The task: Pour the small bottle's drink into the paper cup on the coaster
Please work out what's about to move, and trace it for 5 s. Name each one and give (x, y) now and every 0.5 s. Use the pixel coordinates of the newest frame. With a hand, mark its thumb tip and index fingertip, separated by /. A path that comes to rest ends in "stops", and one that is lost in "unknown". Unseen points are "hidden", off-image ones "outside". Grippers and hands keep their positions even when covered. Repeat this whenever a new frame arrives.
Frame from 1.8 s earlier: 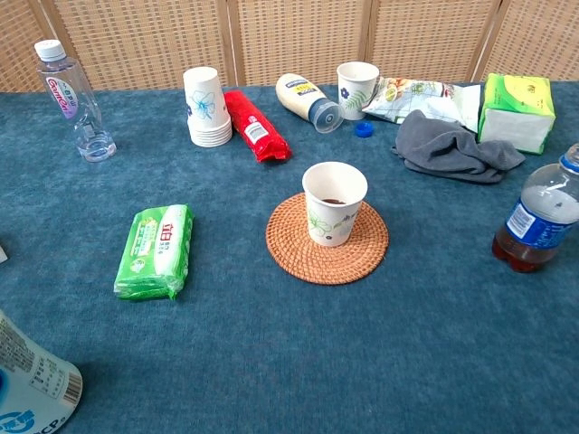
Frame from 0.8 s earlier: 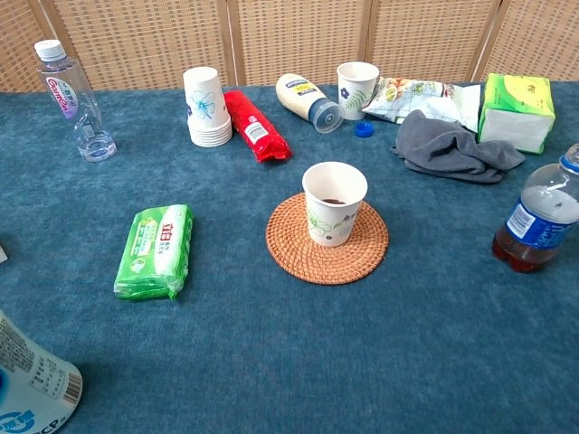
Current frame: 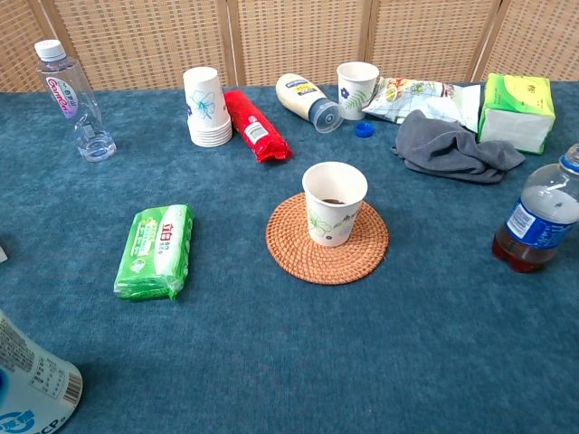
small cola bottle with blue label: (544, 212) (544, 212) (544, 212) (544, 212) (544, 212) (544, 213) (544, 215) (542, 212) (535, 201) (503, 171) (450, 164)
silver five-fingered robot hand: outside (563, 246)/(555, 147) (537, 250)/(534, 157) (530, 232)/(537, 141) (526, 232)/(531, 140) (512, 233)/(512, 154) (514, 219)/(505, 161) (510, 212)/(500, 170) (498, 204)/(489, 171) (462, 184)/(448, 149) (412, 186)/(395, 153)

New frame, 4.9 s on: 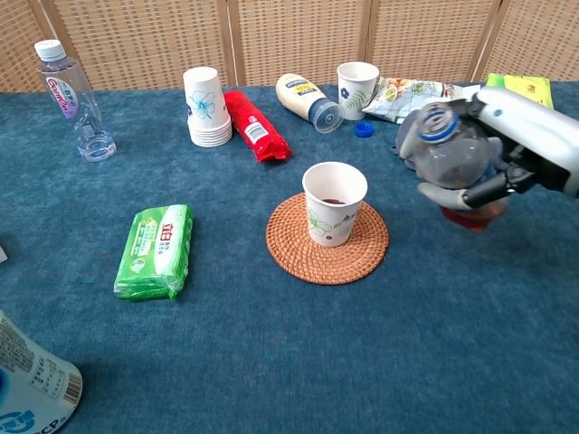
small cola bottle with blue label: (458, 165) (439, 160) (435, 158) (429, 159) (421, 156) (416, 155) (410, 160) (410, 153) (411, 150) (413, 149) (417, 151)
silver five-fingered robot hand: (420, 187)/(403, 154) (404, 184)/(387, 146) (404, 183)/(386, 136) (401, 184)/(379, 136) (394, 182)/(369, 133) (393, 180)/(364, 132) (389, 184)/(354, 136) (393, 178)/(354, 129) (396, 174)/(354, 126) (398, 173)/(356, 125) (397, 176)/(362, 127)

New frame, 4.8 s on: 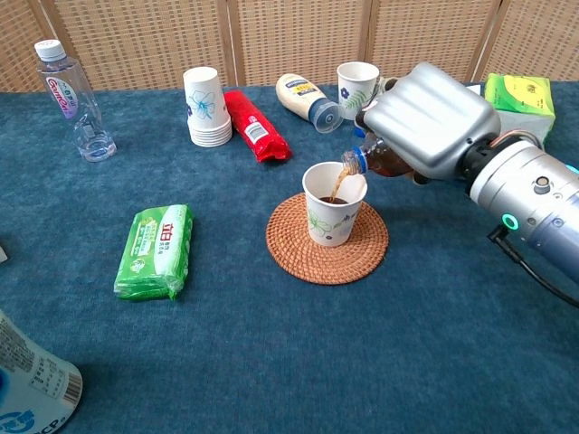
small cola bottle with blue label: (415, 149) (426, 145) (464, 112) (536, 119) (577, 134) hidden hidden hidden hidden hidden hidden
silver five-fingered robot hand: (400, 174)/(358, 126) (400, 171)/(375, 121) (427, 134)/(417, 90) (510, 116)/(508, 82) outside outside outside outside outside outside outside

